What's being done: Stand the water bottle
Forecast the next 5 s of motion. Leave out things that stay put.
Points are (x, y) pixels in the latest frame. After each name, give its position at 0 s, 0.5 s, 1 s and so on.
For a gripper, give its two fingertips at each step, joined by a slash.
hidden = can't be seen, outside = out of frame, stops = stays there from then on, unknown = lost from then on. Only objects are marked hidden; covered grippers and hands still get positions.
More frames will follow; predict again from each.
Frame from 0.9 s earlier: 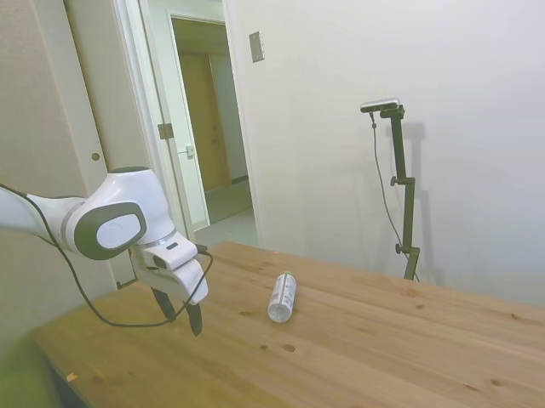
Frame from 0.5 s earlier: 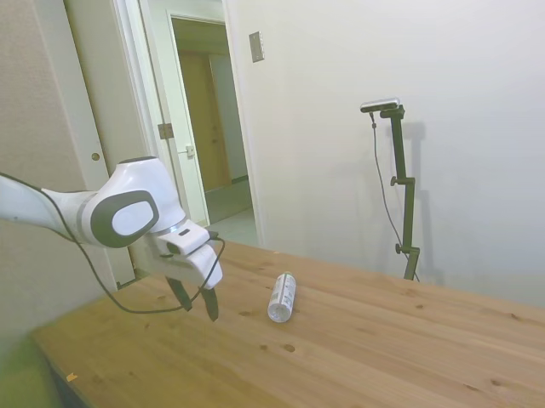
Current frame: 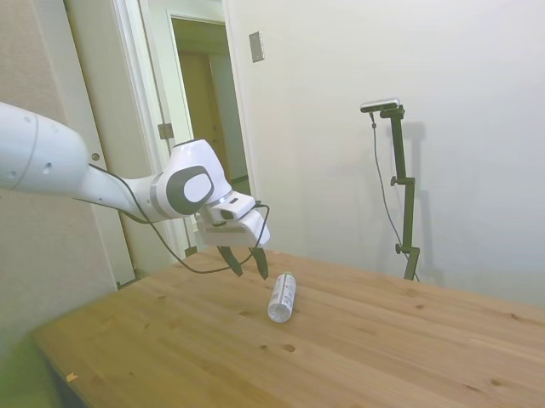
white water bottle with green cap: (283, 297) (283, 297) (283, 297) (283, 297) (281, 297) (278, 297) (275, 297) (277, 286) (281, 270) (284, 265) (291, 262)
gripper: (265, 275)/(242, 272) (293, 261)/(271, 260) (301, 270)/(280, 270) (299, 277)/(279, 276) (300, 279)/(279, 278) (298, 281)/(285, 280) (296, 284)/(290, 283) (300, 260)/(295, 259) (298, 226)/(295, 225) (290, 228)/(287, 226) (295, 229)/(292, 227)

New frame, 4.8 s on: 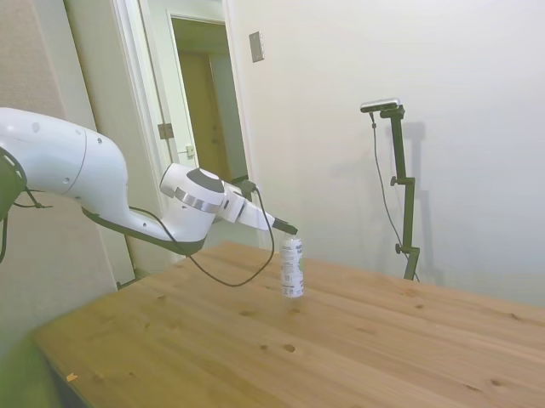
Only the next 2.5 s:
gripper: (293, 230)/(290, 228) (295, 230)/(292, 228) (289, 231)/(286, 228) (288, 236)/(282, 231) (269, 237)/(258, 228) (237, 262)/(222, 253)

